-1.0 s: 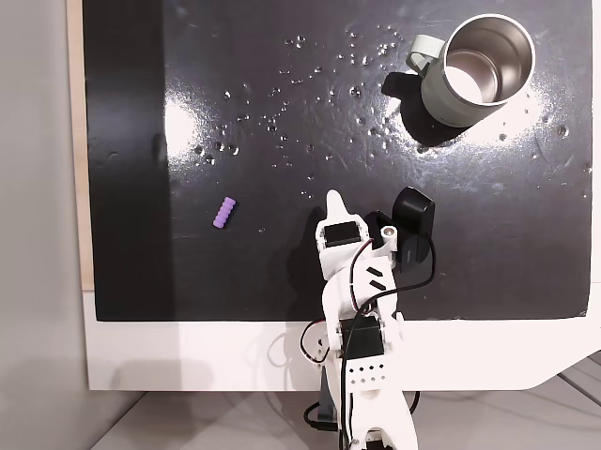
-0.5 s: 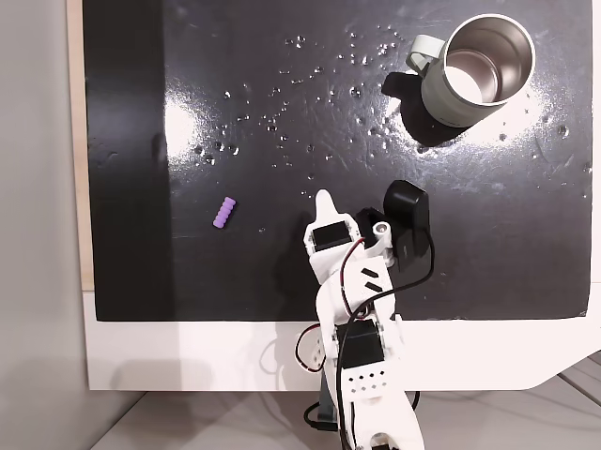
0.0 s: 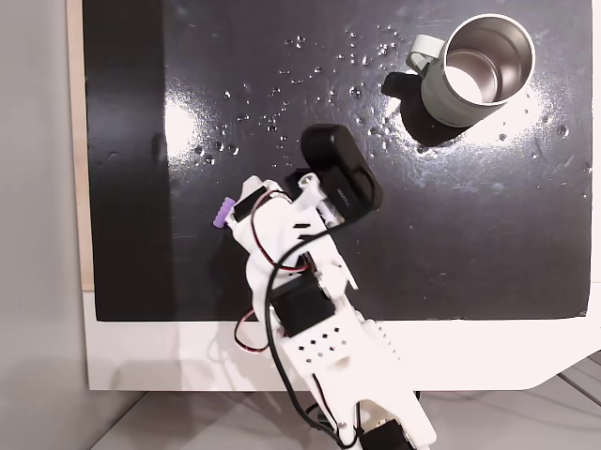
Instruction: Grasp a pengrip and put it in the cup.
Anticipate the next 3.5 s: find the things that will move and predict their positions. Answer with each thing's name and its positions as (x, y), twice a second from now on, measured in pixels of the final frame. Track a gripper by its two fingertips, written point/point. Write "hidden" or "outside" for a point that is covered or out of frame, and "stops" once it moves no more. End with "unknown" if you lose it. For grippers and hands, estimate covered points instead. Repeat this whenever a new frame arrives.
gripper: (261, 188)/(260, 188) (235, 216)/(224, 206) (239, 220)/(222, 207) (238, 221)/(222, 209) (237, 221)/(232, 217) (238, 213)/(238, 213) (317, 137)/(317, 137) (462, 83)/(462, 81)

